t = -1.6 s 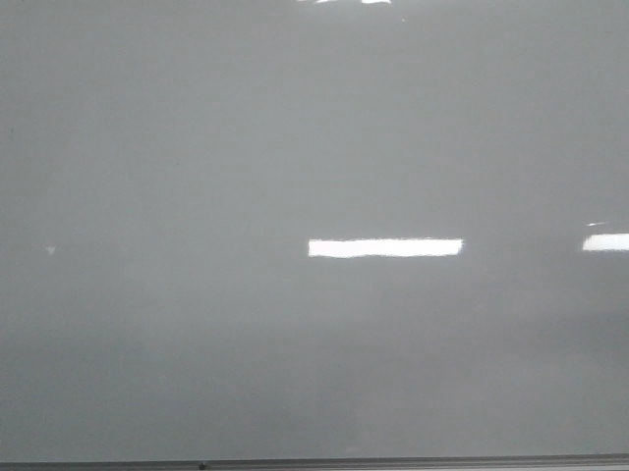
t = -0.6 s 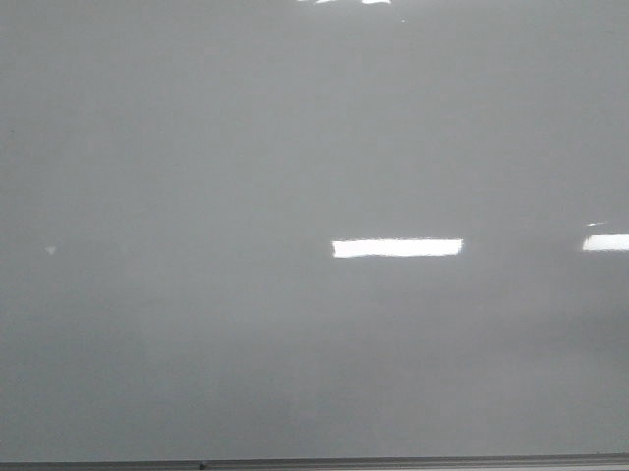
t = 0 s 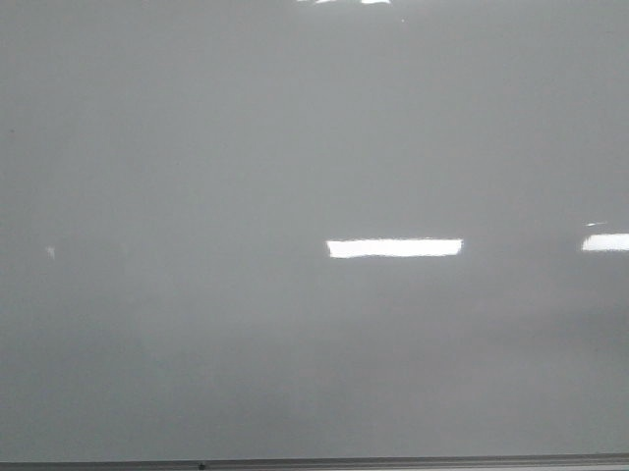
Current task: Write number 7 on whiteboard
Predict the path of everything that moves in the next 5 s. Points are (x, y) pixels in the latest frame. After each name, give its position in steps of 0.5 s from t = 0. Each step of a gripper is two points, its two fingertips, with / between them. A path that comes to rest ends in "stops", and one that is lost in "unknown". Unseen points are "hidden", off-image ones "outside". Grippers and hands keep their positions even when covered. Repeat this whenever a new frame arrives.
whiteboard marker with red attachment: hidden hidden hidden hidden hidden hidden hidden hidden (156, 117) (238, 123) (241, 113)
left gripper: outside outside outside outside outside outside outside outside (134, 212)/(157, 184) (195, 257)/(224, 221) (200, 248)/(229, 213)
right gripper: outside outside outside outside outside outside outside outside outside (478, 100)/(416, 57) (284, 104)/(233, 61)

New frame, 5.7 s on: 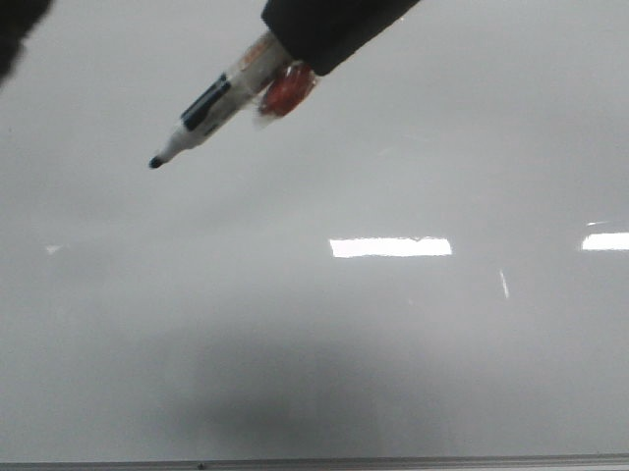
whiteboard marker with red attachment: (252, 73) (272, 104) (292, 135) (304, 202) (285, 234) (184, 189) (52, 183) (48, 168) (75, 160) hidden hidden
left gripper: outside outside outside outside outside outside (2, 292)/(10, 253) (20, 272)/(35, 224) (39, 265)/(58, 218) outside outside
right gripper: (310, 63)/(276, 27) (315, 95)/(290, 67) (320, 128)/(304, 107) (323, 198)/(312, 180) (313, 234)/(294, 212) (240, 187)/(201, 155) (133, 182)/(74, 139) (126, 170)/(67, 125) outside outside outside

